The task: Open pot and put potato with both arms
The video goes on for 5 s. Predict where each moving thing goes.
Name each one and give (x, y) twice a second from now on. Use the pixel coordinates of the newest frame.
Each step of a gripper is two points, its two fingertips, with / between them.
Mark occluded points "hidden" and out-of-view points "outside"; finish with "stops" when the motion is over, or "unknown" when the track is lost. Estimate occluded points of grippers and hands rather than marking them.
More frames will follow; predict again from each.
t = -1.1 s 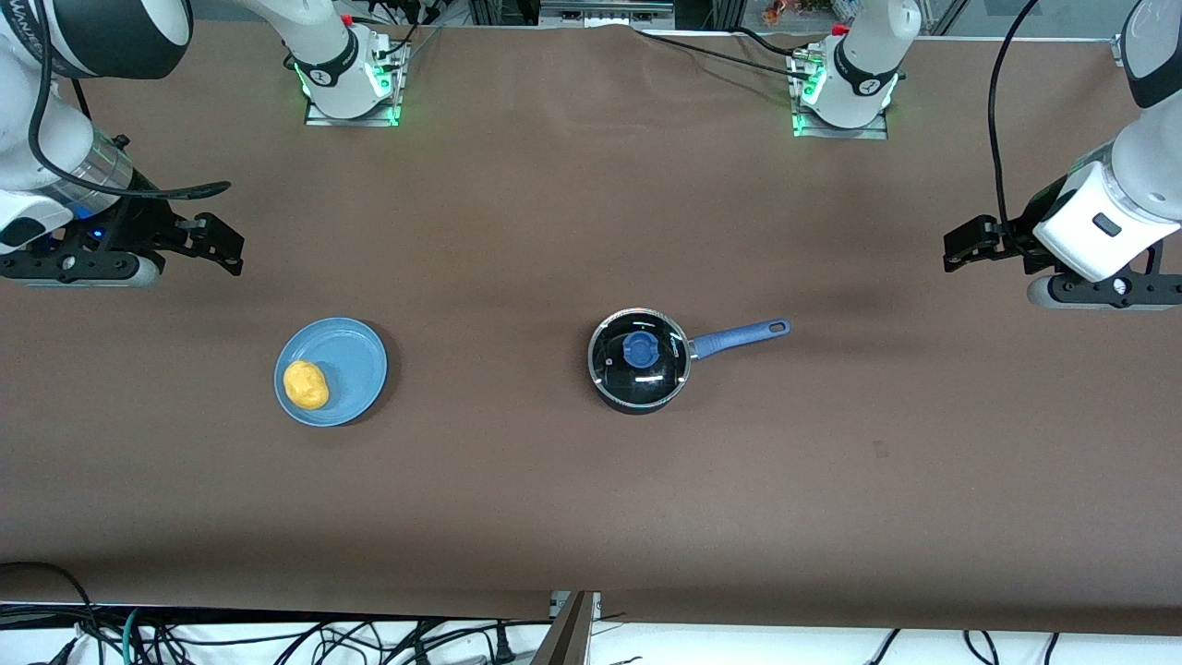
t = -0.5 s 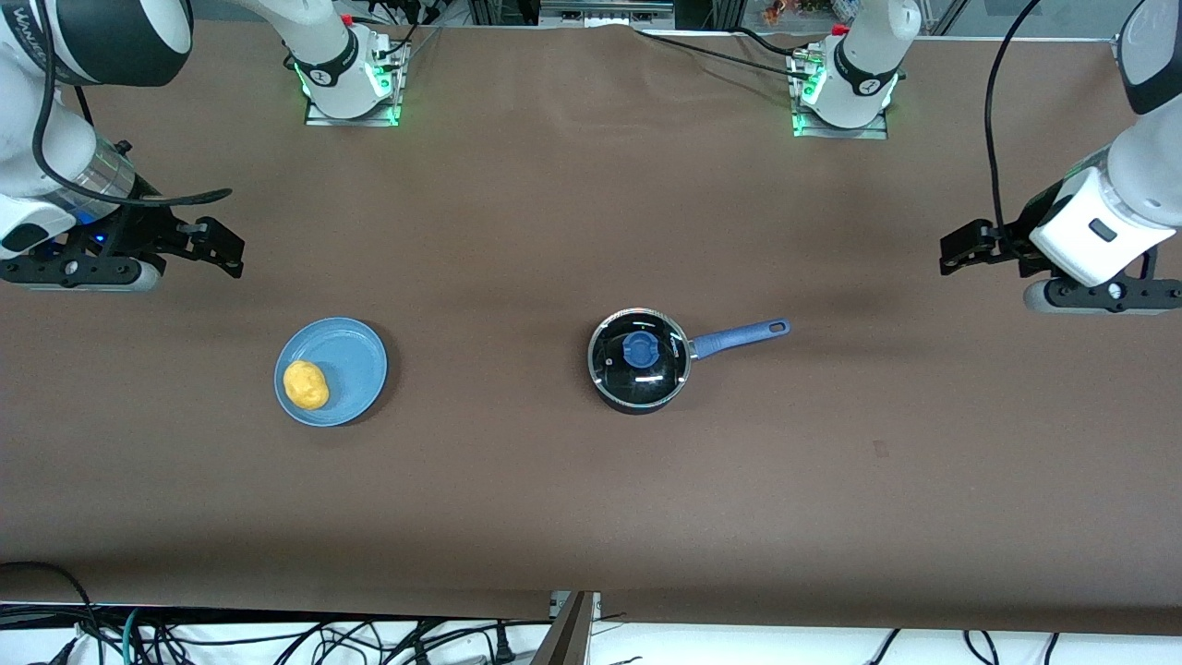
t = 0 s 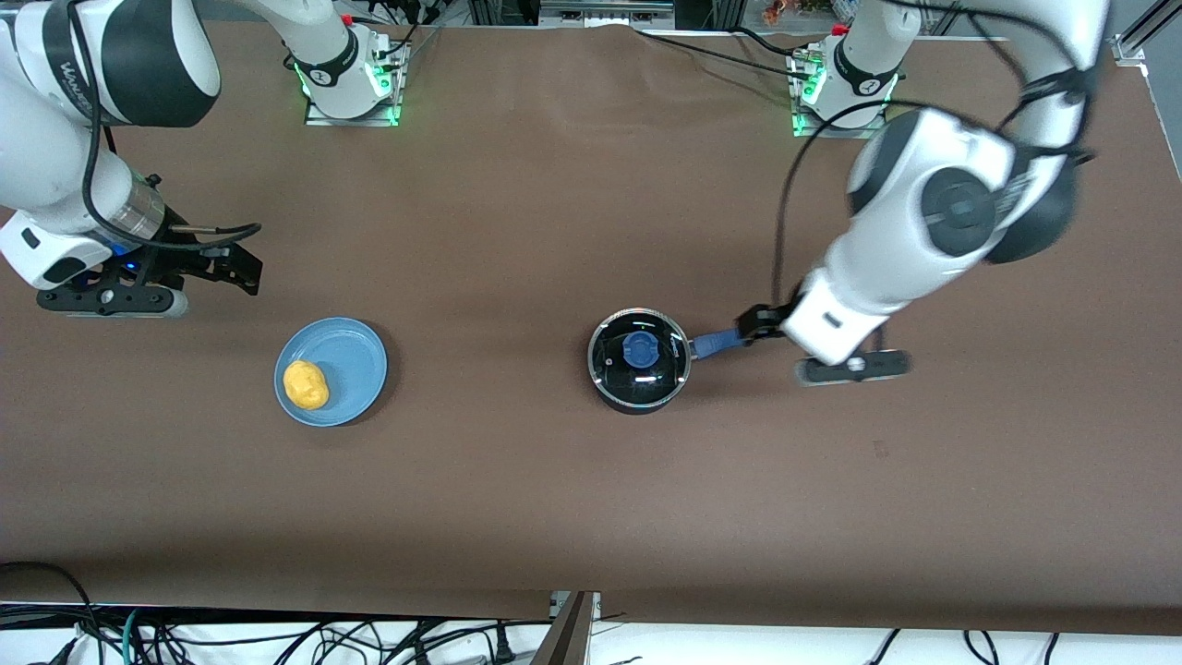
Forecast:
yellow potato: (307, 384) (307, 384) (307, 384) (308, 387) (309, 389) (308, 391) (290, 375) (307, 353) (350, 344) (381, 340) (428, 337)
glass lid with blue knob: (639, 357) (639, 357) (639, 357) (639, 357) (639, 357) (639, 357) (639, 357) (639, 357) (641, 357) (700, 366) (809, 383)
robot's left gripper: (743, 340)/(803, 335) (643, 360)/(700, 353) (621, 361)/(676, 358) (612, 357)/(666, 355) (611, 350)/(664, 349) (614, 348)/(663, 347) (618, 349)/(657, 348) (621, 349)/(655, 349) (621, 350)/(655, 349) (634, 347)/(669, 346) (780, 373)/(819, 384)
robot's right gripper: (184, 288)/(253, 290) (231, 329)/(293, 328) (249, 369)/(301, 358) (276, 383)/(325, 372) (291, 383)/(324, 376) (292, 380)/(327, 375) (274, 359)/(312, 354) (293, 343)/(334, 341) (337, 332)/(377, 334) (347, 329)/(387, 332) (396, 322)/(432, 331)

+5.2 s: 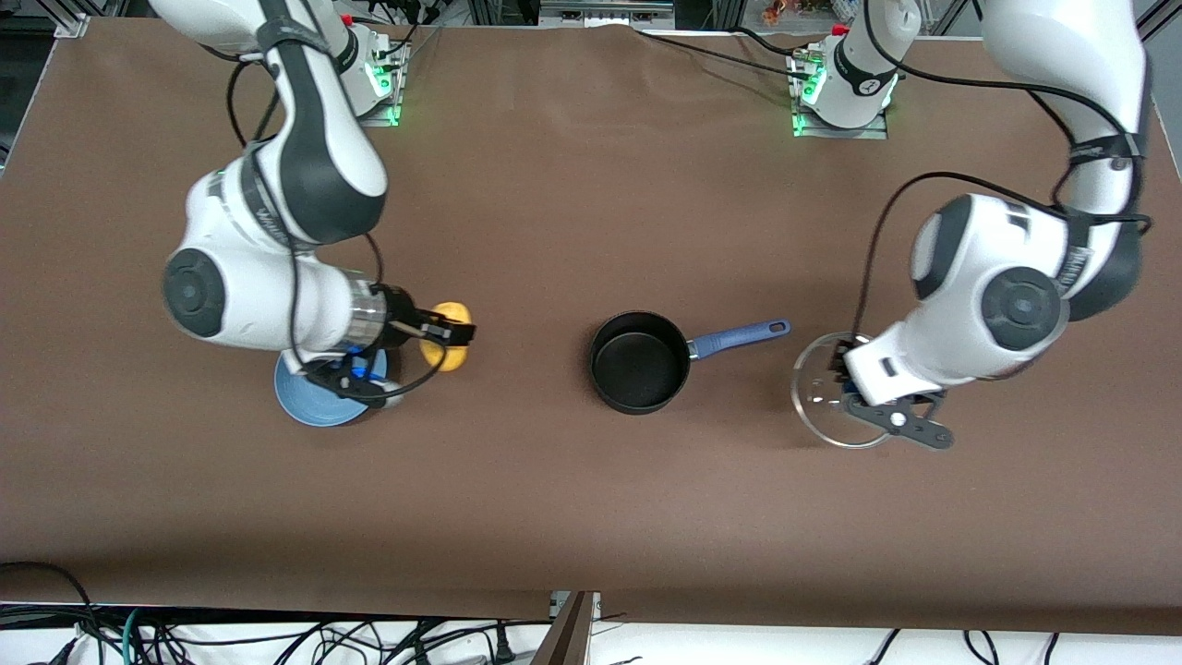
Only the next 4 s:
yellow potato: (445, 336) (579, 348) (633, 353) (631, 352) (648, 356) (646, 352) stops
glass lid with blue knob: (848, 390) (924, 393) stops
robot's left gripper: (843, 376)/(880, 391) (934, 380)/(966, 400) (934, 372)/(963, 391) (929, 363)/(972, 391) (899, 333)/(955, 353) (929, 274)/(997, 286) (947, 241)/(1018, 241) (957, 243)/(1030, 242) (955, 249)/(1028, 248)
robot's right gripper: (438, 321)/(473, 333) (594, 323)/(623, 342) (623, 335)/(656, 355) (595, 340)/(639, 363) (422, 337)/(476, 360) (241, 286)/(301, 300) (184, 228)/(247, 236) (177, 224)/(246, 231) (157, 218)/(230, 220)

